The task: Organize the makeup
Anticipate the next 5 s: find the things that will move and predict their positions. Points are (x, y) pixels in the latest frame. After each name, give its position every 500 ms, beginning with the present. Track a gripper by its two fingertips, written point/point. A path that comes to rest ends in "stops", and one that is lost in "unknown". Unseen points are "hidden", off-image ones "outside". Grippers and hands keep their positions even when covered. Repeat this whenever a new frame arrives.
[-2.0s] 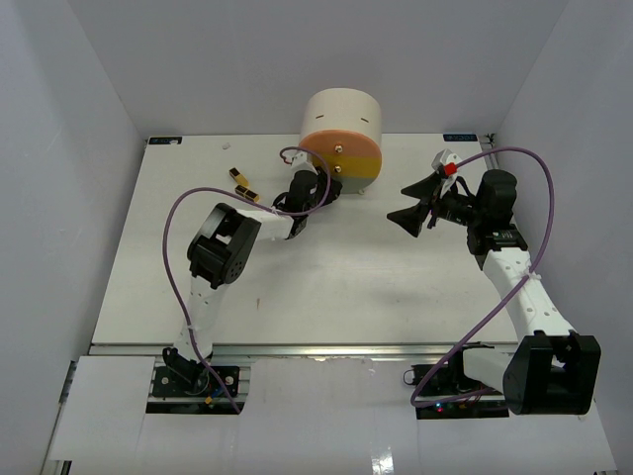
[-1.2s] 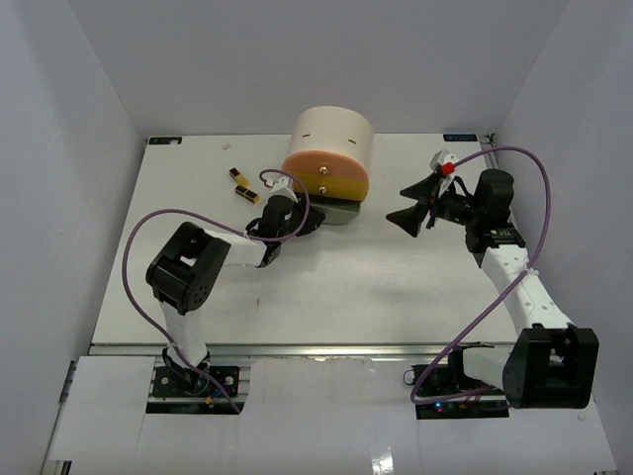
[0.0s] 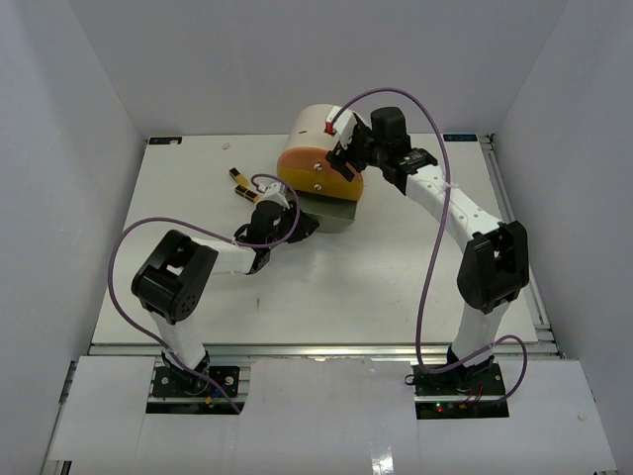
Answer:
black and gold lipstick: (247, 194) (247, 194) hidden (247, 194) (247, 194) (248, 195) (245, 199) (253, 187) (288, 205) (315, 212) (320, 213)
robot's left gripper: (312, 224)/(318, 223) (305, 235)/(319, 232) (287, 217)/(307, 211) (246, 203)/(265, 192) (234, 202)/(246, 192) (239, 203)/(256, 191) (241, 200)/(247, 196) (244, 193)/(251, 188) (288, 201)/(297, 194) (281, 191)/(299, 180) (229, 184)/(246, 160)
robot's right gripper: (332, 165)/(346, 141) (328, 166)/(346, 138) (346, 171)/(366, 143) (368, 209)/(384, 180) (377, 223)/(391, 194) (377, 224)/(391, 194) (379, 223)/(393, 194) stops

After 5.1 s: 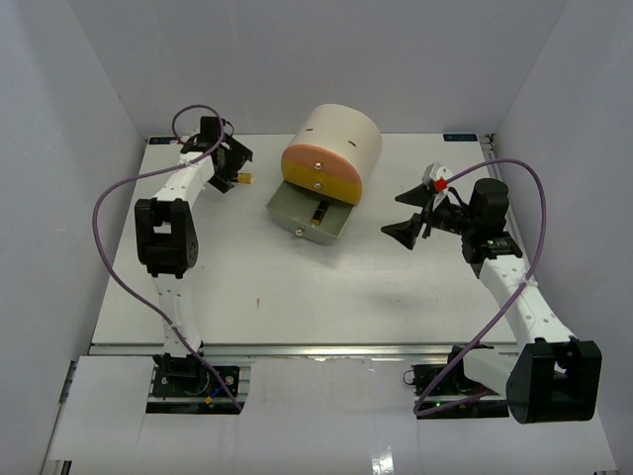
black and gold lipstick: (240, 178) (240, 178) (241, 179) (239, 177) (248, 177) (286, 200) (300, 208) (314, 217) stops
robot's left gripper: (231, 184)/(247, 161) (231, 186)/(241, 169) (235, 182)/(240, 173) (233, 192)/(238, 186) (243, 170)/(248, 165) (276, 196)/(288, 186) (268, 198)/(291, 185) (247, 245)/(263, 239) (262, 252)/(274, 248) (264, 253)/(276, 249) (267, 255)/(278, 250)
robot's right gripper: (381, 227)/(395, 198) (382, 227)/(396, 199) (382, 228)/(396, 199) (383, 228)/(397, 199) (383, 227)/(398, 198) (385, 225)/(401, 197) (385, 226)/(401, 198) (349, 193)/(365, 165) (326, 146)/(348, 125) (328, 158)/(350, 140) (329, 164)/(352, 145)

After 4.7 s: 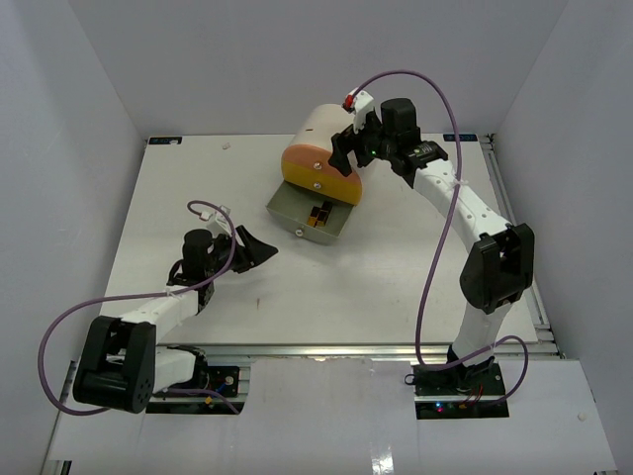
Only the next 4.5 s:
gray-green drawer: (311, 212) (311, 212) (310, 212) (312, 207) (320, 197) (323, 193) stops
robot's left gripper: (265, 254)/(277, 249) (271, 252)/(282, 247) (285, 242)/(296, 237) (301, 229)/(311, 224) (312, 215)/(322, 210) (312, 203)/(322, 197) (306, 205)/(318, 199) (272, 179)/(295, 181) (243, 202)/(271, 217) (237, 216)/(266, 233)
robot's right gripper: (329, 162)/(351, 142) (330, 164)/(351, 145) (333, 162)/(349, 147) (333, 162)/(347, 148) (334, 162)/(348, 147) (336, 160)/(350, 146) (332, 166)/(352, 145) (359, 164)/(383, 140) (401, 227)/(429, 214) (422, 225)/(452, 222)

